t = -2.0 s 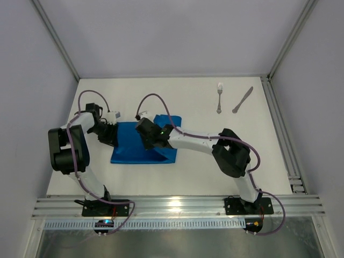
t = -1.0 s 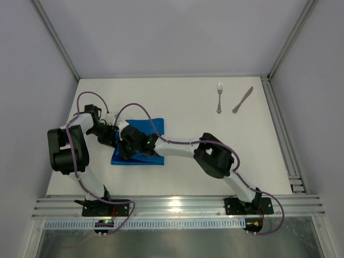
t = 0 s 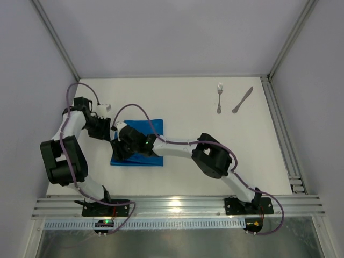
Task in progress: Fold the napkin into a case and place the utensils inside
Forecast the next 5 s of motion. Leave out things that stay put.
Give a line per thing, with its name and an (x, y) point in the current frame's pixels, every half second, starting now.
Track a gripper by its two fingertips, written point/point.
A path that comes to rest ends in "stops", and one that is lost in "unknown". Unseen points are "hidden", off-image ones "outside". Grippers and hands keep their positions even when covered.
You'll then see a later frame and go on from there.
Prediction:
blue cloth napkin: (139, 144) (139, 144) (139, 144) (144, 148) (150, 153) (156, 158) (156, 158) (156, 158) (156, 158) (154, 156) (153, 155)
robot's left gripper: (104, 139)/(110, 140) (108, 148)/(116, 150) (107, 151)/(115, 153) (107, 151)/(115, 153) (117, 147)/(124, 150) (122, 148)/(128, 152) (124, 149)/(128, 151) (127, 150)/(130, 151) (127, 151)/(127, 151) (126, 147)/(126, 147) (124, 147)/(124, 147)
robot's right gripper: (114, 159)/(121, 154) (157, 120)/(164, 121) (160, 127)/(164, 128) (165, 131)/(165, 131) (185, 163)/(187, 163) (182, 129)/(188, 129) (170, 133)/(174, 132) (169, 133)/(169, 133) (166, 131)/(166, 131) (160, 128)/(163, 127) (156, 124)/(161, 123)

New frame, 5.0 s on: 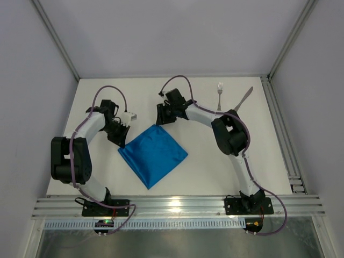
blue cloth napkin: (153, 155) (152, 155) (149, 155) (147, 155) (146, 155) stops
robot's left gripper: (124, 147)/(124, 147) (124, 147)/(124, 147) (122, 146)/(122, 146) (118, 146)/(118, 146) (116, 146)/(116, 146) (116, 141)/(116, 141) (114, 139)/(115, 140) (110, 137)/(115, 139) (111, 138)/(114, 139) (115, 142)/(115, 142) (114, 141)/(116, 141)
robot's right gripper: (156, 125)/(161, 124) (152, 125)/(156, 125) (153, 126)/(153, 126) (153, 126)/(153, 126) (154, 126)/(154, 126) (154, 126)/(157, 125) (155, 126)/(159, 125) (155, 127)/(158, 126) (156, 128)/(156, 128) (155, 128)/(155, 128) (155, 125)/(159, 124)

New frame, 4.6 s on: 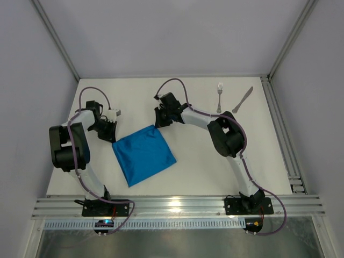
blue cloth napkin: (144, 155) (144, 155) (145, 156) (145, 156) (145, 157) (146, 161) (147, 165) stops
robot's left gripper: (116, 143)/(116, 143) (111, 138)/(115, 139) (115, 142)/(120, 144) (116, 143)/(118, 144) (117, 145)/(117, 145) (118, 144)/(122, 147) (125, 146)/(127, 148) (127, 147)/(127, 147) (128, 146)/(128, 146) (125, 144)/(128, 146) (124, 144)/(127, 145)
robot's right gripper: (155, 128)/(156, 128) (153, 122)/(157, 120) (150, 127)/(154, 125) (151, 126)/(153, 126) (153, 127)/(153, 127) (164, 137)/(164, 137) (168, 141)/(169, 141) (158, 129)/(162, 127) (152, 139)/(152, 139) stops

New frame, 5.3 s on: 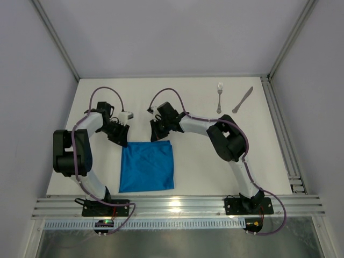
blue cloth napkin: (147, 167) (147, 167) (145, 165) (143, 163) (142, 162) (141, 162) (141, 161) (140, 161) (139, 160) stops
robot's left gripper: (124, 145)/(127, 146) (127, 144)/(127, 144) (125, 141)/(125, 141) (125, 139)/(125, 139) (125, 137)/(125, 137) (125, 137)/(125, 137) (125, 137)/(125, 137) (125, 137)/(125, 137) (125, 136)/(125, 136) stops
robot's right gripper: (152, 141)/(152, 141) (152, 141)/(152, 141) (153, 140)/(153, 140) (154, 140)/(154, 140) (154, 139)/(155, 138) (164, 134)/(172, 131) (166, 143)/(173, 141) (168, 144)/(170, 143) (168, 142)/(168, 142) (167, 140)/(172, 139) (163, 142)/(168, 140)

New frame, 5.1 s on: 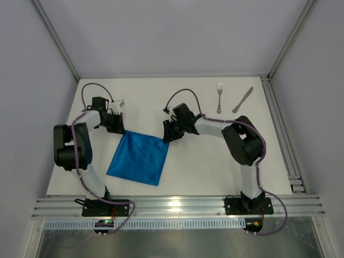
blue cloth napkin: (138, 158) (139, 156) (144, 149) (145, 148) (145, 148) (144, 147) (145, 147) (148, 148) (150, 148) stops
robot's left gripper: (126, 133)/(126, 133) (124, 133)/(126, 133) (117, 125)/(123, 126) (124, 141)/(125, 142) (123, 148)/(124, 149) (123, 143)/(127, 144) (123, 157)/(124, 158) (119, 163)/(120, 164) (131, 154)/(132, 155) (131, 170)/(132, 171) (131, 170)/(132, 171)
robot's right gripper: (164, 142)/(167, 141) (166, 139)/(166, 139) (164, 128)/(169, 126) (160, 135)/(160, 134) (157, 169)/(157, 169) (161, 169)/(161, 169) (150, 162)/(150, 162) (162, 163)/(162, 163) (163, 162)/(163, 162) (165, 161)/(165, 161) (181, 158)/(181, 158)

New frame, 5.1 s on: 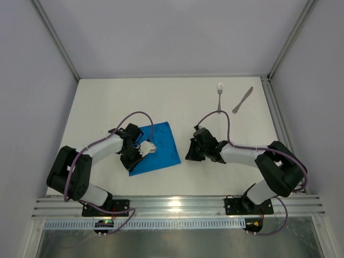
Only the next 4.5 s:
robot's left gripper: (131, 170)/(132, 171) (137, 143)/(138, 145) (127, 141)/(128, 142) (127, 140)/(129, 140) (127, 133)/(128, 133) (126, 122)/(127, 122) (125, 139)/(125, 140) (125, 137)/(126, 137) stops
robot's right gripper: (186, 158)/(186, 158) (173, 137)/(173, 137) (137, 150)/(137, 150) (130, 165)/(130, 165) (133, 167)/(133, 167) (134, 166)/(134, 166) (134, 166)/(134, 166) (134, 166)/(134, 166) (133, 161)/(133, 161) (132, 162)/(132, 162)

